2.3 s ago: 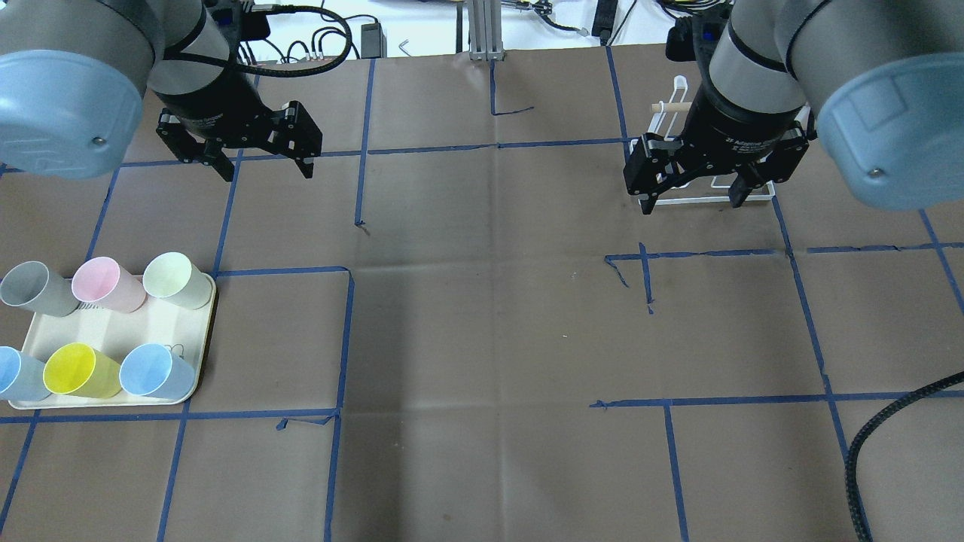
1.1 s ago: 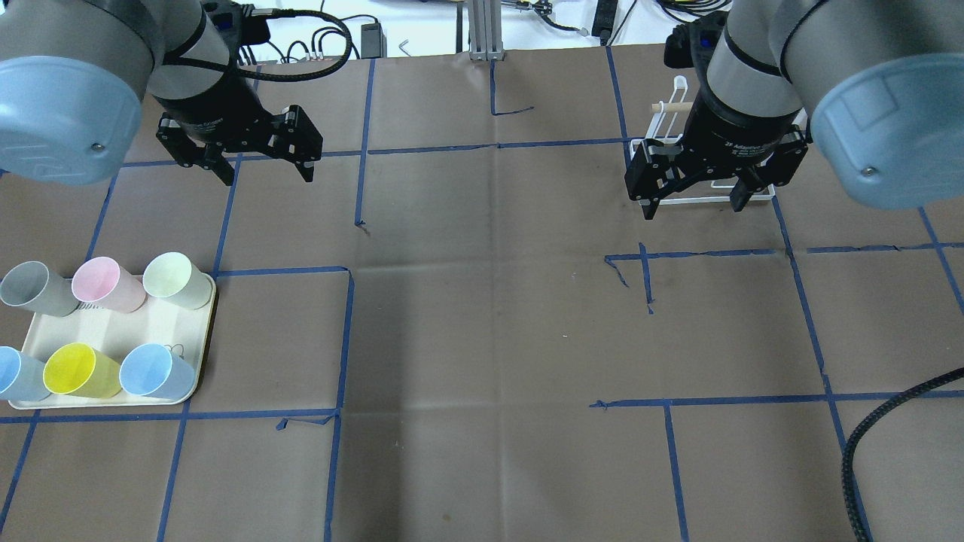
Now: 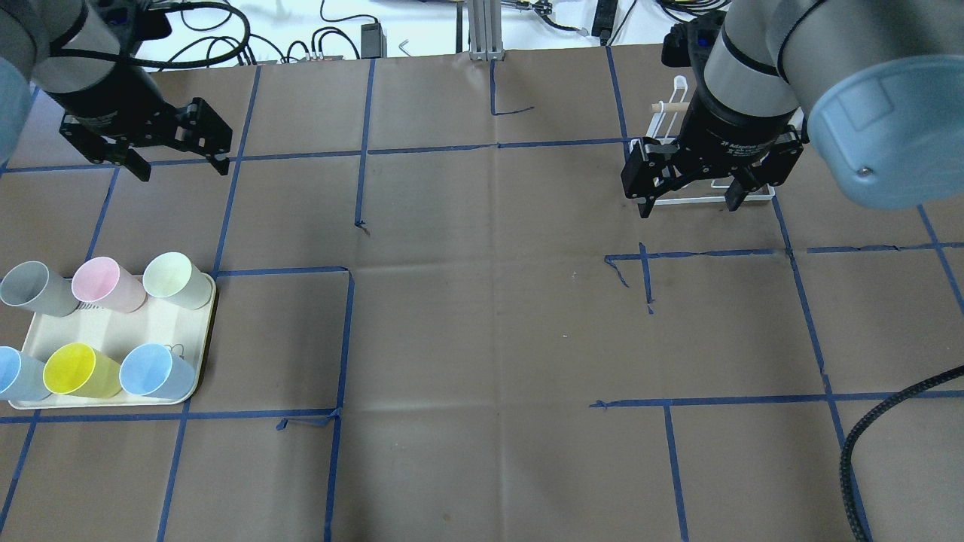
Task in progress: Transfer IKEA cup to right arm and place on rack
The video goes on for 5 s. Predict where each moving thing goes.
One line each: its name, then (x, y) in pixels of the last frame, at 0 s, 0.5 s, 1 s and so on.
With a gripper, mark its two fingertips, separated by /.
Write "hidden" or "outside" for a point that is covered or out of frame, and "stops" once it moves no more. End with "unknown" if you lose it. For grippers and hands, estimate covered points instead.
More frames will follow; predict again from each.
pale greenish-white cup: (178, 282) (178, 282) (178, 282) (178, 282) (178, 282) (178, 282) (175, 283) (168, 280) (146, 247) (125, 214) (141, 177)
robot's left gripper: (131, 174)/(204, 169) (66, 202)/(135, 199) (102, 240)/(165, 238) (138, 270)/(195, 269) (155, 281)/(208, 282) (156, 283)/(209, 284) (164, 282)/(203, 283) (180, 278)/(185, 278) (151, 245)/(153, 245) (107, 195)/(109, 195) (159, 134)/(160, 134)
robot's right gripper: (644, 212)/(724, 206) (644, 212)/(724, 206) (644, 211)/(724, 206) (644, 211)/(723, 206) (638, 187)/(717, 187) (612, 138)/(679, 162) (548, 132)/(594, 178) (538, 91)/(563, 156) (534, 84)/(545, 153) (509, 96)/(522, 162) (509, 98)/(522, 163)

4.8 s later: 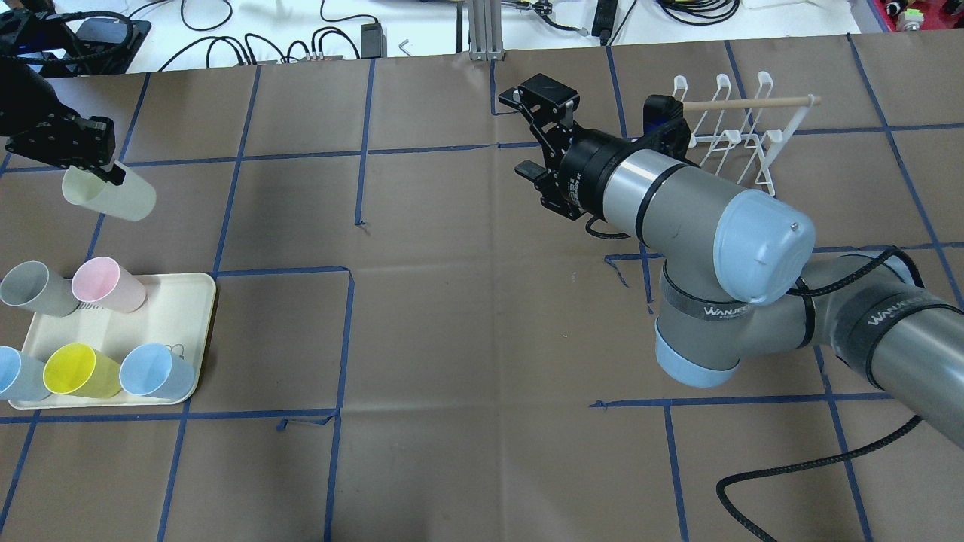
pale greenish-white cup: (110, 191) (206, 147) (302, 103) (389, 71) (420, 104) (438, 115) (456, 127) stops
robot's left gripper: (132, 159)/(134, 159) (223, 79)/(224, 79) (314, 45)/(315, 45) (383, 87)/(384, 87) (426, 135)/(427, 136) (438, 145)/(439, 146) (453, 152)/(454, 153) stops
robot's right gripper: (508, 97)/(521, 163) (509, 102)/(523, 167) (509, 103)/(523, 168) (510, 102)/(523, 167) (512, 100)/(520, 168) (508, 99)/(515, 168) (500, 81)/(505, 153) (491, 92)/(497, 163) (486, 95)/(492, 165) (478, 87)/(485, 157) (472, 88)/(480, 156)

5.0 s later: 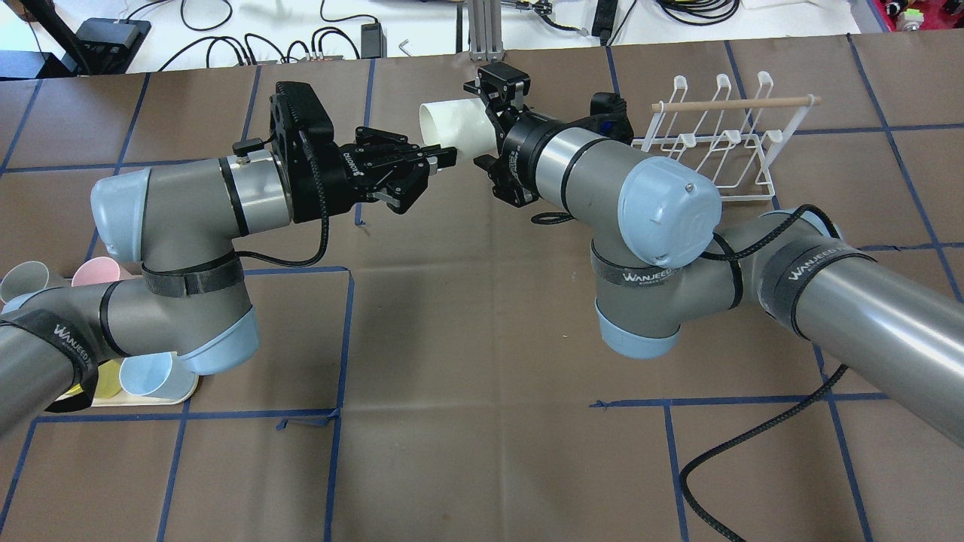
pale greenish-white cup: (461, 129) (461, 129) (461, 128) (461, 128) (464, 121) (507, 102) (585, 88) (643, 75) (665, 54) (676, 49) (683, 58)
robot's left gripper: (455, 152)/(456, 154) (455, 152)/(456, 153) (454, 148)/(456, 151) (445, 137)/(459, 154) (398, 115)/(433, 156) (309, 96)/(352, 126) (246, 101)/(300, 118) (206, 142)/(267, 155) (210, 161)/(281, 162) (210, 176)/(286, 176) (183, 210)/(259, 208)
robot's right gripper: (472, 88)/(480, 156) (470, 92)/(477, 151) (469, 95)/(475, 145) (469, 95)/(475, 145) (469, 89)/(475, 139) (509, 61)/(520, 109) (584, 48)/(611, 80) (638, 40)/(674, 57) (651, 18)/(692, 24) (670, 7)/(712, 4) (678, 18)/(719, 14)

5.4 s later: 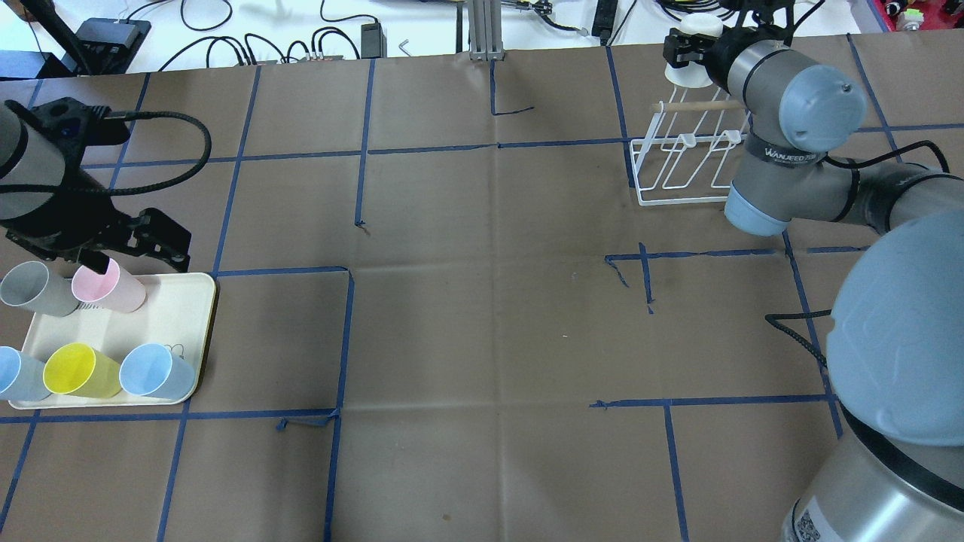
pale greenish-white cup: (688, 65) (686, 72) (680, 80) (674, 91) (672, 105) (668, 100) (670, 99) hidden hidden (670, 99) (670, 99)
light blue cup: (157, 372) (157, 372) (157, 372) (157, 372) (157, 372) (157, 372) (156, 372) (152, 374) (125, 365) (73, 330) (46, 271)
robot's left gripper: (115, 259)/(190, 257) (67, 332)/(138, 332) (70, 351)/(135, 352) (101, 353)/(162, 355) (121, 354)/(177, 355) (141, 365)/(193, 366) (150, 372)/(194, 373) (168, 372)/(176, 372) (143, 360)/(145, 360) (92, 328)/(94, 328) (56, 262)/(58, 262)
robot's right gripper: (675, 33)/(715, 30) (671, 42)/(711, 39) (664, 51)/(703, 47) (658, 53)/(699, 50) (654, 53)/(708, 50) (658, 38)/(714, 34) (636, 16)/(697, 12) (584, 32)/(645, 37) (538, 48)/(592, 74) (537, 33)/(572, 84) (544, 31)/(558, 95)

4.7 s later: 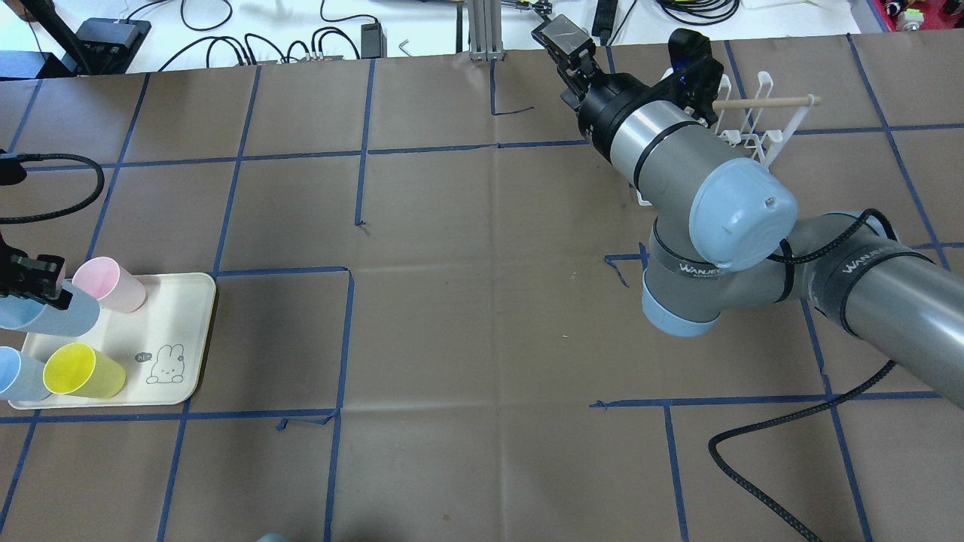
light blue cup: (50, 309) (75, 230) (148, 127) (286, 37) (374, 59) (427, 92) (442, 113) stops
robot's left gripper: (66, 304)/(69, 304) (76, 218)/(78, 218) (184, 86)/(185, 86) (283, 26)/(285, 27) (390, 63)/(391, 64) (429, 121)/(430, 122) (441, 140)/(442, 141) stops
robot's right gripper: (541, 31)/(567, 88) (542, 32)/(553, 98) (539, 35)/(549, 101) (540, 33)/(550, 99) (539, 34)/(550, 100) (538, 37)/(548, 103) (524, 51)/(526, 120) (508, 70)/(510, 139) (496, 76)/(496, 145) (488, 85)/(489, 154) (477, 81)/(480, 151)

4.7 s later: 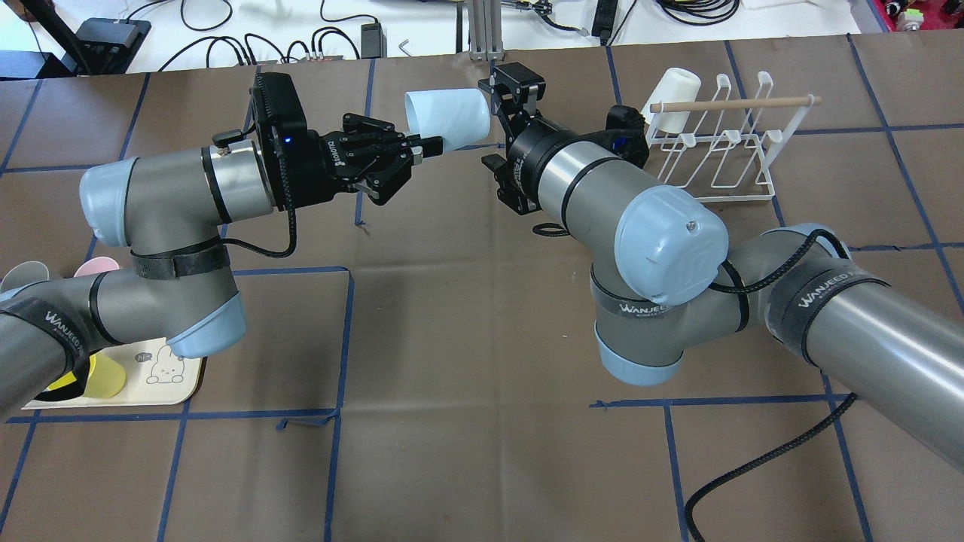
light blue cup: (447, 119) (447, 119) (447, 119) (447, 119) (447, 119) (447, 119) (446, 119) (446, 119) (446, 118) (514, 89) (579, 65)
robot's left gripper: (442, 141)/(443, 142) (442, 141)/(443, 142) (442, 141)/(443, 142) (442, 141)/(443, 142) (442, 141)/(443, 142) (442, 141)/(443, 142) (441, 136)/(442, 139) (430, 121)/(444, 147) (367, 96)/(397, 139) (294, 73)/(334, 106) (261, 41)/(313, 65)
robot's right gripper: (486, 85)/(488, 154) (471, 84)/(475, 153) (462, 79)/(466, 149) (456, 78)/(461, 147) (456, 81)/(461, 149) (454, 88)/(458, 142) (453, 89)/(457, 140) (452, 89)/(456, 140) (456, 84)/(461, 136) (520, 51)/(531, 100) (604, 22)/(628, 59)

